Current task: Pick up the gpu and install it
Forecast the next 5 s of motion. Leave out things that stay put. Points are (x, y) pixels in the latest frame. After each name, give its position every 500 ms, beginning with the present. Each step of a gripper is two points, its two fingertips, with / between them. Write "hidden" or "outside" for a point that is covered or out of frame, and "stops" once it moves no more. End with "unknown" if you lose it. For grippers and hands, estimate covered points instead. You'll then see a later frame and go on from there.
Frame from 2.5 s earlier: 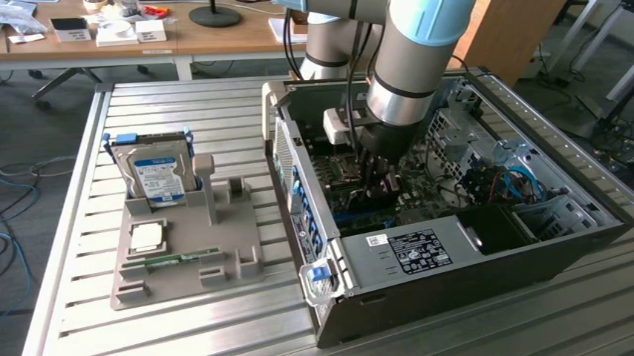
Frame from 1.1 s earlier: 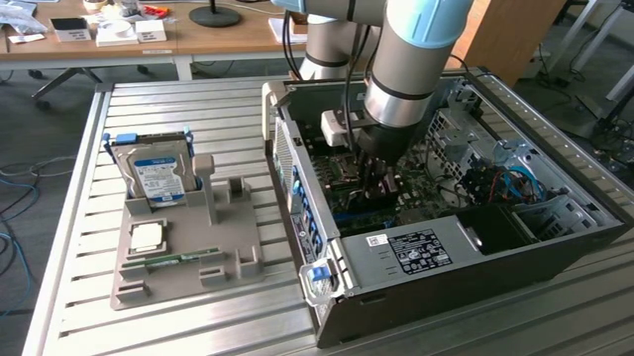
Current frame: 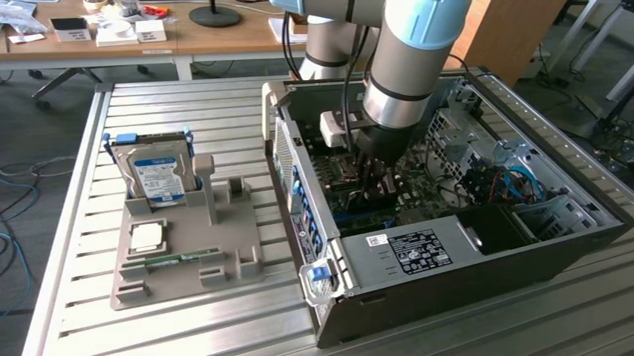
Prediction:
gripper: (361, 188)/(365, 197) (361, 188)/(365, 197) (361, 189)/(365, 197) (361, 189)/(365, 197) (360, 189)/(363, 197) (360, 189)/(363, 197) (360, 189)/(363, 197) (359, 186)/(365, 200) (359, 185)/(365, 200) (360, 180)/(367, 195) (363, 171)/(369, 186)

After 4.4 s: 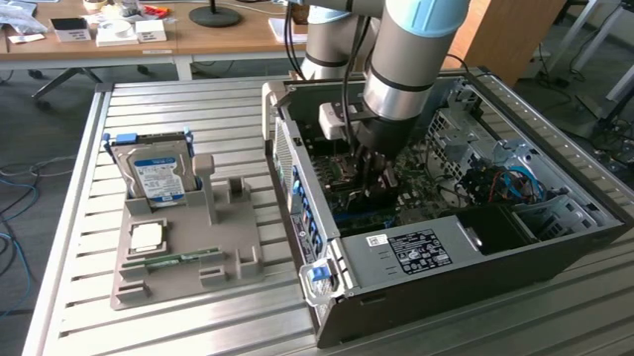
gripper: (360, 181)/(366, 196) (362, 173)/(369, 188) (365, 165)/(371, 180) (366, 160)/(373, 175) (366, 160)/(373, 175) (366, 160)/(373, 175) (366, 160)/(373, 175) (368, 164)/(371, 171) (369, 167)/(369, 168) stops

